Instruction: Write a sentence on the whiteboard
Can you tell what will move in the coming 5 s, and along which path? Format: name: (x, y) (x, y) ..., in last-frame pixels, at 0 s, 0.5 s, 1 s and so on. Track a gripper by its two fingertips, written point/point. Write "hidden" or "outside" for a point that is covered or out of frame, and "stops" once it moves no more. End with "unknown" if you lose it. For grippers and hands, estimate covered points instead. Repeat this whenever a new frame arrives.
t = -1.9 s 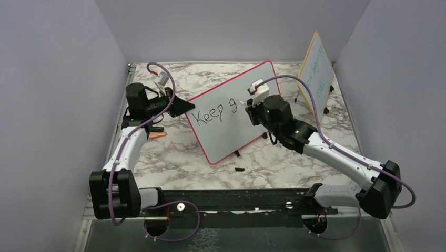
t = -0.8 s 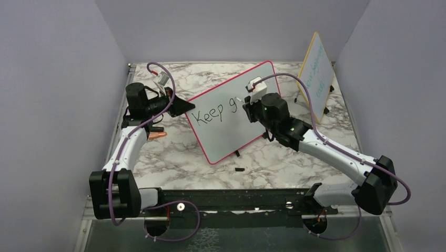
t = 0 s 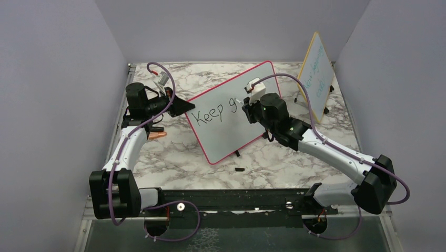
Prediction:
white marker pen: (244, 104) (245, 108) (247, 107) (247, 104) (246, 103) (245, 103) (253, 101) stops
robot's right gripper: (244, 106)/(245, 105) (246, 109)/(247, 108) (248, 107)/(250, 106) (247, 105)/(249, 104) (245, 104)/(247, 103) (244, 105)/(246, 104) (250, 102)/(252, 101) stops

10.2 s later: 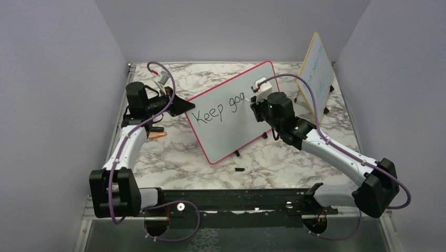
white marker pen: (253, 102) (254, 103) (256, 101) (258, 97) (255, 94) (254, 92) (252, 92) (253, 95) (254, 99) stops
robot's right gripper: (252, 105)/(254, 104) (254, 105)/(256, 104) (256, 103)/(258, 101) (258, 98)/(260, 97) (256, 95)/(258, 94) (254, 93)/(256, 92) (253, 93)/(255, 92) (253, 97)/(254, 96) (254, 102)/(255, 101) (254, 104)/(256, 103) (258, 103)/(260, 102)

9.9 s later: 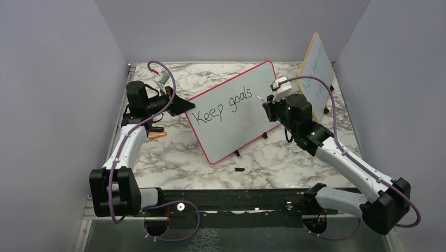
white marker pen: (265, 102) (264, 109) (250, 126) (235, 137) (229, 139) (226, 138) (225, 137) (225, 137) (225, 139) (225, 140) (227, 144)
robot's right gripper: (264, 103)/(266, 103) (263, 110)/(265, 109) (251, 126)/(252, 125) (234, 138)/(236, 137) (227, 139)/(228, 137) (225, 139)/(226, 137) (225, 139)/(227, 137) (225, 139)/(226, 138) (226, 141)/(227, 140) (225, 141)/(227, 139) (228, 146)/(230, 144)

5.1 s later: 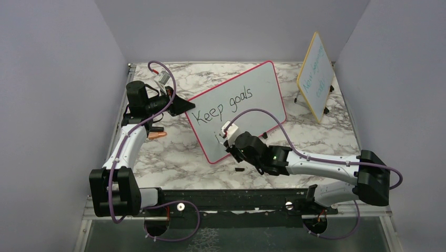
robot's right gripper: (229, 146)/(230, 145) (228, 141)/(230, 139) (228, 140)/(229, 138) (228, 141)/(230, 139) (231, 144)/(232, 143) (230, 145)/(232, 143) (229, 142)/(231, 141) (229, 139)/(230, 137) (231, 137)/(233, 136) (234, 140)/(235, 139) (235, 142)/(236, 140)

